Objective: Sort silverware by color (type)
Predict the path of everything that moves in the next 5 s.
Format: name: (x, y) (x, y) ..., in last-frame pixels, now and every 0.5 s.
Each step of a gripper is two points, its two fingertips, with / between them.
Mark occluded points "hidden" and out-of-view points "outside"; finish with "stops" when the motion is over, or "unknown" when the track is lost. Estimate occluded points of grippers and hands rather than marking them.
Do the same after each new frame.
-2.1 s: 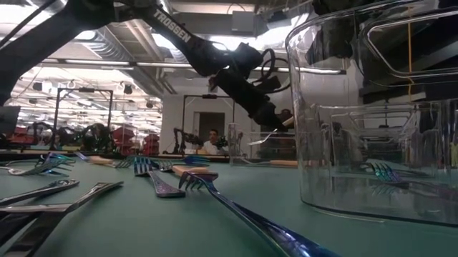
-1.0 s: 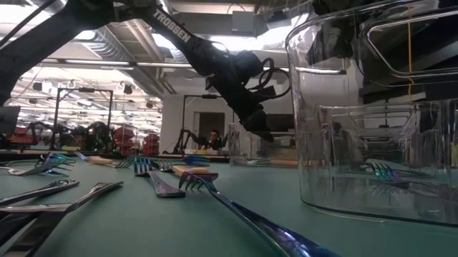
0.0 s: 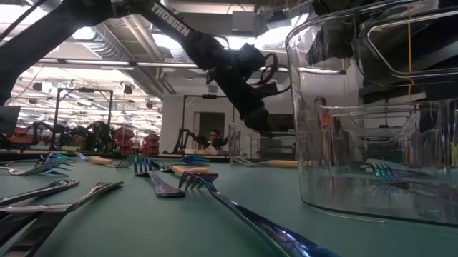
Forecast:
robot's left gripper: (272, 133)/(273, 135) (262, 95)/(262, 96) (215, 88)/(215, 87) (188, 133)/(188, 133) (172, 154)/(172, 154) (170, 159)/(170, 160) (175, 156)/(175, 156) (178, 155)/(178, 156) (169, 162)/(169, 163) (171, 163)/(171, 163) (180, 160)/(180, 160)

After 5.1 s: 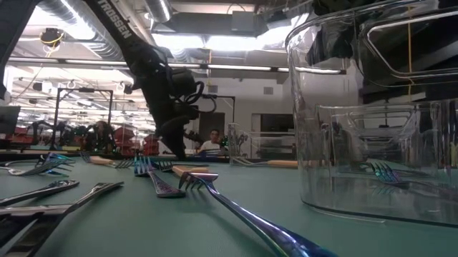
iridescent rainbow fork: (185, 158) (188, 123) (235, 54) (243, 24) (245, 17) (244, 18) (244, 19) (243, 20) (244, 20) (246, 21) (258, 23)
robot's left gripper: (183, 159)/(183, 159) (195, 121)/(195, 121) (239, 53)/(239, 53) (257, 2)/(257, 2) outside outside outside outside outside (259, 2)/(259, 1) (257, 17)/(257, 9)
robot's right gripper: (303, 61)/(306, 64) (302, 60)/(305, 64) (279, 50)/(281, 54) (257, 2)/(257, 9) outside/(257, 2) outside/(259, 2) outside outside outside outside outside

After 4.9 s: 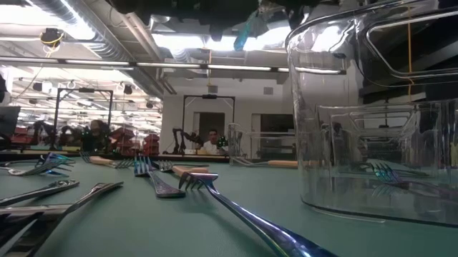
iridescent rainbow fork: (250, 21) (293, 29) (347, 36) (400, 63) (396, 113) (391, 126) (398, 169) (401, 186) stops
robot's left gripper: (258, 13)/(257, 6) (250, 38)/(249, 30) (248, 42)/(247, 35) (247, 42)/(246, 34) (248, 38)/(246, 30) (247, 40)/(245, 32) (247, 41)/(245, 32) (242, 52)/(241, 45) (231, 74)/(233, 70) (219, 94)/(224, 92) (193, 139)/(198, 139)
robot's right gripper: outside (287, 6)/(287, 6) (322, 7)/(322, 7) (365, 51)/(365, 51) (377, 119)/(377, 119) (368, 121)/(368, 121) (365, 118)/(370, 124) (367, 112)/(372, 119) (362, 49)/(363, 59) (318, 23)/(319, 29) (298, 53)/(299, 56)

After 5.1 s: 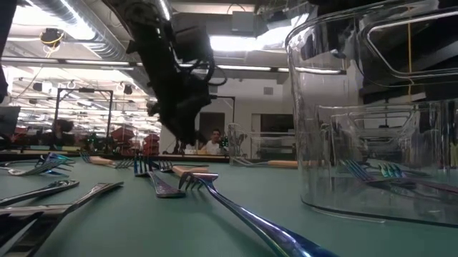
silver metal fork: (176, 166) (176, 166) (176, 166) (180, 166) (191, 161) (213, 148) (242, 113) (270, 88) (275, 81) stops
robot's left gripper: (187, 144)/(192, 145) (176, 156)/(182, 157) (173, 170)/(179, 171) (176, 170)/(177, 170) (191, 161)/(191, 161) (209, 147)/(209, 147) (241, 112)/(241, 113) (264, 90)/(264, 90) (270, 83)/(270, 83) stops
robot's right gripper: (297, 55)/(298, 58) (296, 59)/(297, 62) (298, 61)/(299, 63) (298, 61)/(299, 63) (298, 61)/(299, 63) (298, 61)/(299, 64) (295, 58)/(296, 61) (283, 39)/(285, 50) (284, 42)/(286, 59) (293, 66)/(296, 83) (293, 73)/(295, 81)

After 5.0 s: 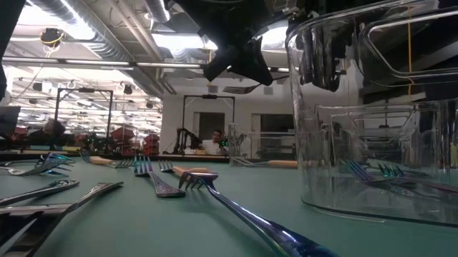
silver metal fork: (276, 80) (271, 78) (268, 77) (275, 76) (291, 71) (313, 69) (359, 76) (384, 100) (391, 133) (392, 154) (393, 161)
robot's left gripper: (270, 81)/(269, 82) (269, 81)/(269, 82) (272, 78)/(270, 81) (275, 74)/(274, 77) (275, 47)/(274, 50) (266, 50)/(265, 52) (259, 58)/(258, 60) stops
robot's right gripper: (293, 73)/(295, 81) (293, 82)/(293, 82) (291, 81)/(291, 81) (290, 83)/(290, 83) (294, 75)/(294, 75) (333, 68)/(333, 68) (376, 77)/(376, 77) (397, 118)/(397, 118) (383, 143)/(383, 143) (384, 150)/(385, 150) (382, 149)/(387, 151)

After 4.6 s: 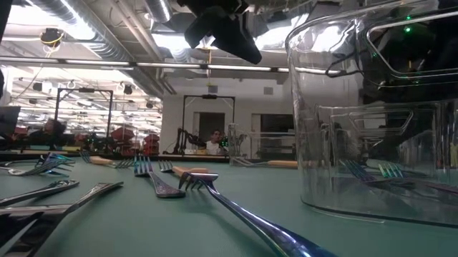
silver metal fork: (392, 157) (393, 162) (393, 167) (394, 171) stops
robot's left gripper: (258, 59)/(257, 61) (258, 59)/(257, 61) (258, 59)/(257, 61) (247, 71)/(247, 72) (211, 97)/(211, 98) (177, 110)/(175, 111) (139, 119)/(136, 119) (119, 149)/(115, 150) (118, 156)/(114, 157) (116, 161)/(112, 162) (118, 160)/(114, 161)

